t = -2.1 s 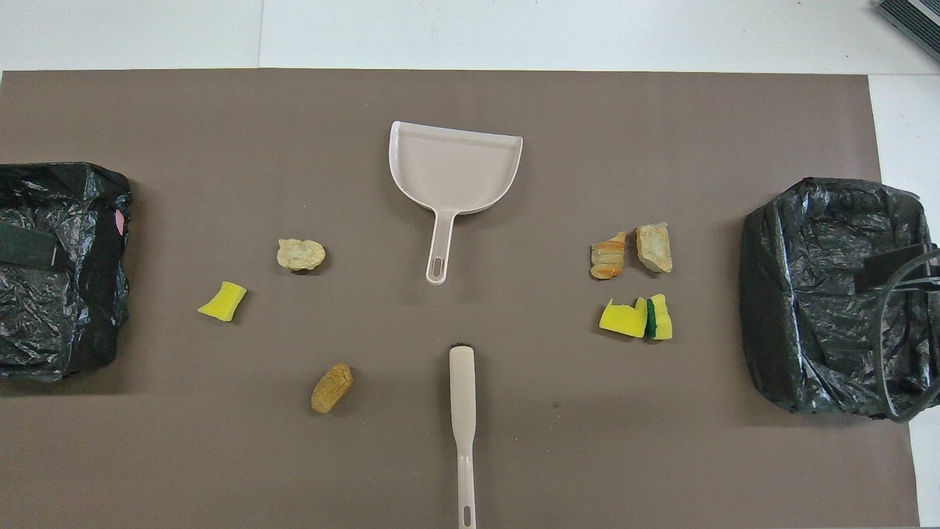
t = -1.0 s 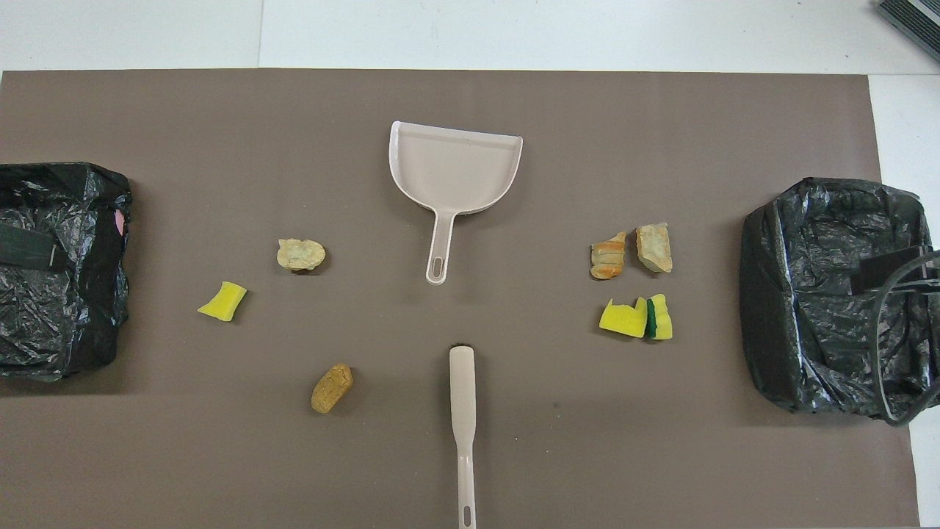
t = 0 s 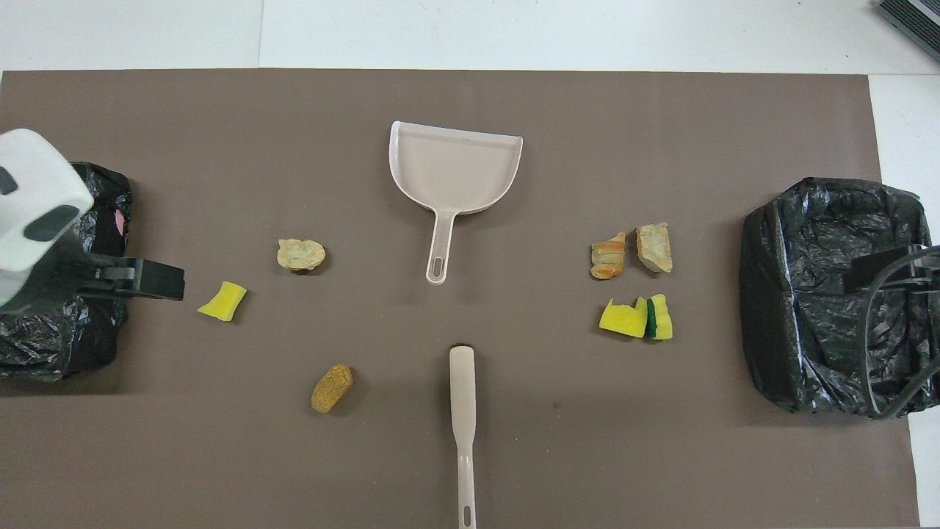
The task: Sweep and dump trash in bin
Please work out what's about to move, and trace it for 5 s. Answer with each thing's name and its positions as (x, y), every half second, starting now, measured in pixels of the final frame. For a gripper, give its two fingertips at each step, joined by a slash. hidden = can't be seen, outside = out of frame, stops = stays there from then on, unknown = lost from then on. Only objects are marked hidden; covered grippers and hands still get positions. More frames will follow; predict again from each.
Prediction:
beige hand brush: (463, 435) (463, 435) (463, 435) (463, 435) (463, 435) (450, 439) (392, 454) (297, 420) (263, 379) (217, 336) (184, 325)
brown nugget: (332, 388) (332, 388) hidden (332, 388) (332, 388) (332, 388) (328, 385) (297, 366) (263, 336) (232, 305) (239, 307)
robot's left gripper: (176, 289)/(91, 286) (370, 365)/(301, 361) (466, 453)/(407, 447) (488, 475)/(432, 468) (470, 470)/(449, 467) (427, 490)/(412, 487) (342, 499)/(327, 494) (288, 447)/(274, 442) (230, 380)/(216, 375) (199, 355)/(184, 349) (171, 349)/(153, 351)
robot's right gripper: outside/(851, 281) (932, 280)/(845, 277) (922, 281)/(836, 278) (833, 251)/(755, 246) (724, 221)/(655, 209) (683, 218)/(618, 201) (620, 209)/(562, 186) (507, 213)/(454, 194) (463, 230)/(411, 217) (469, 248)/(419, 239) (456, 244)/(438, 241)

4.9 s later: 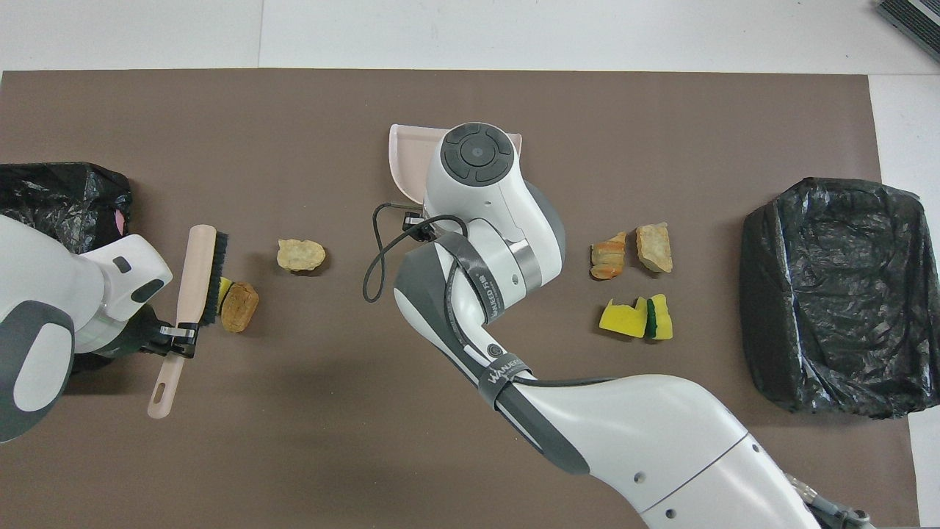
beige dustpan: (454, 185) (450, 177) (463, 197) (471, 251) (464, 283) (460, 297) (460, 306) stops
beige hand brush: (188, 317) (173, 346) (173, 358) (191, 347) (206, 332) (259, 313) (340, 319) (381, 338) (284, 382) (248, 379) (272, 379)
brown nugget: (239, 307) (239, 307) (239, 307) (240, 306) (246, 306) (279, 312) hidden hidden (300, 319) (300, 319) (316, 318)
pale croissant piece: (301, 254) (301, 254) (301, 254) (301, 254) (301, 254) (323, 248) (385, 255) (433, 269) (443, 273) stops
yellow sponge piece: (210, 294) (209, 294) (209, 294) (220, 287) (238, 280) (296, 279) (389, 300) (434, 316) (440, 321) stops
robot's left gripper: (186, 349)/(169, 349) (164, 368)/(146, 373) (193, 382)/(177, 389) (213, 365)/(197, 370) (221, 349)/(205, 350) (259, 331)/(244, 330) (357, 354)/(343, 350) (374, 386)/(358, 382) (281, 411)/(263, 416) (281, 398)/(265, 404) (365, 412)/(349, 414)
robot's right gripper: (454, 246)/(434, 243) (465, 244)/(446, 244) (544, 255)/(529, 267) (555, 299)/(547, 317) (541, 311)/(534, 329) (537, 324)/(531, 342) stops

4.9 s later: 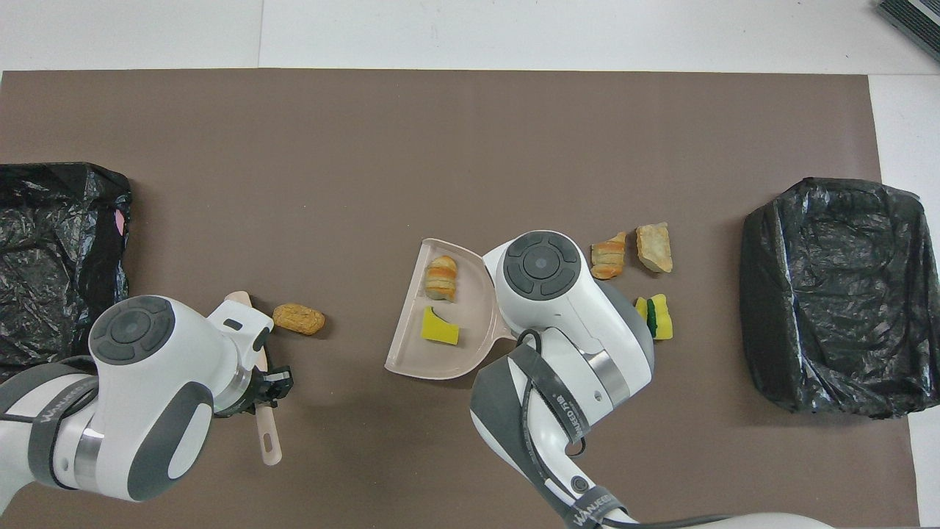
beige dustpan: (457, 312) (457, 313) (457, 312) (475, 293) (586, 229) (760, 260) (911, 295) (934, 323) (932, 322) (935, 329) (934, 337)
beige hand brush: (254, 376) (398, 400) (379, 406) (360, 436) (403, 470) (418, 477) (428, 481) (426, 477) stops
brown nugget: (300, 319) (432, 313) (428, 313) (445, 293) (559, 226) (736, 257) (893, 294) (922, 323) (836, 341) (822, 344) (822, 344)
pale croissant piece: (441, 278) (441, 279) (441, 278) (461, 258) (578, 191) (749, 221) (896, 251) hidden (921, 281) (863, 270) (839, 266)
yellow sponge piece: (439, 326) (470, 310) (470, 309) (488, 293) (605, 234) (787, 265) (937, 298) hidden hidden (899, 302) (869, 301)
robot's left gripper: (358, 411)/(342, 413) (408, 428)/(392, 428) (369, 434)/(352, 436) (375, 475)/(357, 478) (419, 509)/(402, 512) (438, 512)/(422, 514) (441, 517)/(425, 518) (440, 513)/(421, 515) (449, 469)/(393, 476) (356, 362)/(282, 364) (254, 294)/(167, 290)
robot's right gripper: (537, 328)/(532, 345) (537, 328)/(532, 345) (537, 328)/(532, 346) (557, 308)/(550, 326) (683, 265)/(672, 283) (873, 275)/(864, 294) outside outside outside outside outside

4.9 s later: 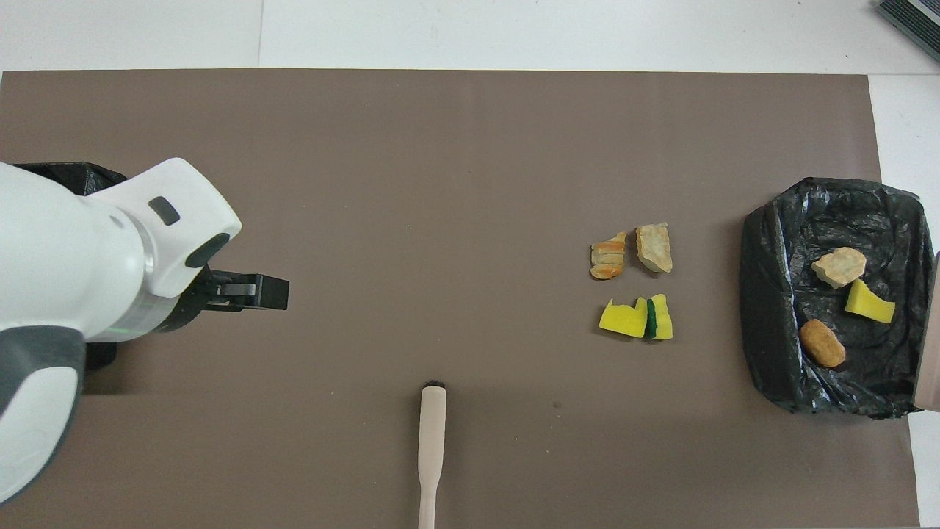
beige dustpan: (936, 341) (922, 309) (737, 253) (606, 248) (480, 226) (431, 247) (423, 245) stops
robot's left gripper: (268, 296)/(182, 293) (191, 262)/(100, 260) (117, 241)/(27, 238) (97, 255)/(6, 255) (92, 256)/outside (75, 255)/outside (76, 255)/outside (87, 232)/outside (269, 218)/(193, 216) (403, 249)/(342, 247) (440, 277)/(385, 273)
robot's right gripper: outside outside (815, 343)/(789, 351) (589, 315)/(567, 314) (457, 298)/(437, 296) (432, 304)/(413, 303) (448, 295)/(395, 292) (490, 324)/(425, 323) (477, 445)/(408, 447) (479, 525)/(413, 523) outside

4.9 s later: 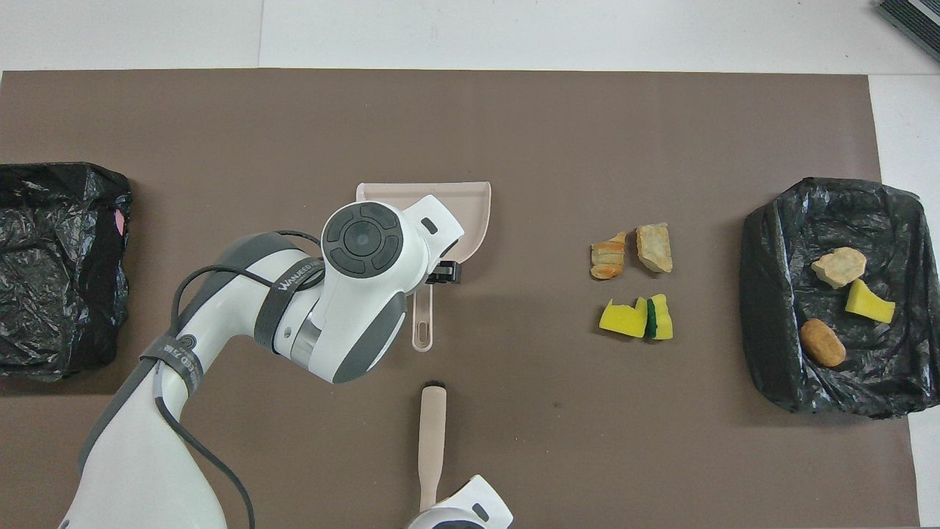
beige dustpan: (423, 245) (423, 245) (420, 240) (405, 251) (389, 263) (390, 279) (406, 291) (416, 301) (419, 314) (420, 322) (420, 322)
beige hand brush: (430, 470) (430, 470) (430, 470) (471, 459) (511, 448) (608, 379) (673, 294) (665, 280) (580, 325) (504, 355) (558, 337)
orange-striped croissant piece: (608, 256) (608, 256) (608, 256) (608, 256) (608, 256) (608, 256) (608, 256) (593, 263) (523, 289) (451, 308) (435, 310)
tan bread chunk: (654, 247) (654, 247) (654, 247) (654, 247) (654, 247) (654, 247) (654, 247) (630, 262) (550, 299) (468, 328) (452, 334)
yellow sponge piece: (623, 317) (623, 317) (623, 317) (623, 317) (623, 317) (623, 317) (623, 317) (615, 320) hidden hidden (599, 339)
yellow-green sponge piece: (660, 317) (660, 317) (660, 317) (660, 317) (660, 317) (660, 317) (660, 317) hidden hidden hidden (633, 320)
robot's left gripper: (440, 274)/(385, 270) (439, 290)/(395, 288) (423, 290)/(405, 288) (365, 295)/(348, 286) (330, 297)/(322, 280) (334, 308)/(331, 289) (354, 311)/(352, 292) (355, 322)/(352, 304) (358, 338)/(356, 320) stops
robot's right gripper: outside outside outside outside (523, 515)/(505, 513) (673, 431)/(655, 433) (747, 315)/(730, 322) (696, 323)/(680, 328) (599, 373)/(584, 377) (515, 412)/(500, 413) (557, 390)/(542, 390)

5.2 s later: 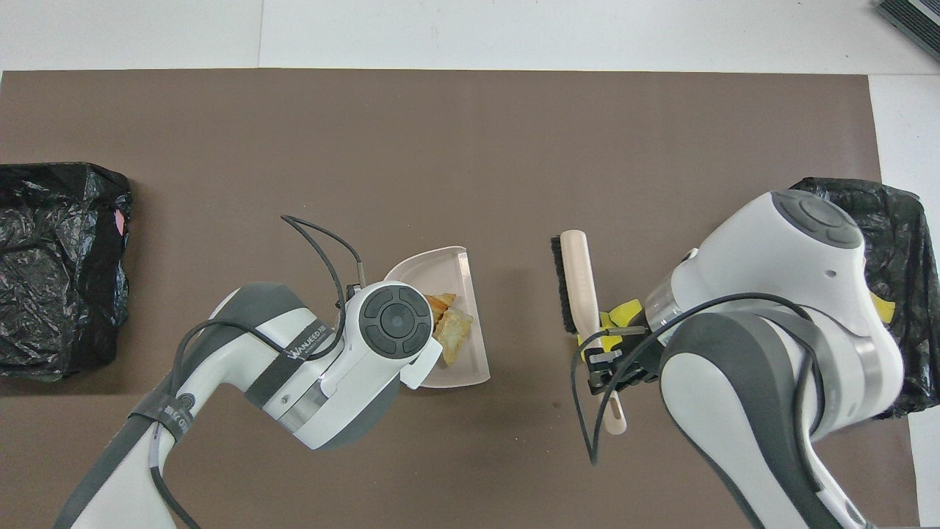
beige dustpan: (420, 322) (420, 322) (420, 322) (420, 322) (419, 322) (419, 320) (420, 319) (404, 315) (326, 302) (195, 285) (64, 273)
beige hand brush: (589, 328) (700, 350) (648, 375) (549, 379) (487, 376) (480, 373) (517, 378) (551, 386) (530, 395) (490, 403) (465, 415)
orange-striped croissant piece: (435, 310) (435, 310) (432, 310) (427, 310) (416, 304) (411, 299) (415, 302) (400, 302) (318, 290) (239, 279) hidden
tan bread chunk: (452, 334) (452, 334) (449, 334) (442, 336) hidden (423, 325) (427, 328) (411, 329) (331, 321) (253, 314) hidden
yellow sponge piece: (599, 339) (599, 339) (569, 346) (499, 360) (450, 362) (441, 358) (452, 356) (437, 354) (361, 346) (230, 334) (86, 326)
yellow-green sponge piece: (633, 320) (633, 320) (595, 319) (507, 316) (452, 313) (442, 312) (453, 313) (440, 307) (366, 294) (233, 278) (84, 268)
robot's left gripper: (357, 341)/(355, 323) (357, 341)/(354, 323) (357, 341)/(354, 323) (357, 342)/(354, 324) (357, 341)/(354, 323) (359, 338)/(356, 320) (359, 338)/(356, 320) (348, 336)/(345, 318) (263, 318)/(262, 298) (107, 312)/(104, 290) outside
robot's right gripper: (607, 385)/(591, 386) (726, 401)/(708, 403) (687, 429)/(671, 431) (579, 425)/(565, 427) (485, 432)/(471, 432) (485, 425)/(471, 425) (534, 430)/(518, 431) (572, 443)/(555, 444) (563, 444)/(546, 445) (483, 467)/(467, 467) (462, 477)/(446, 478)

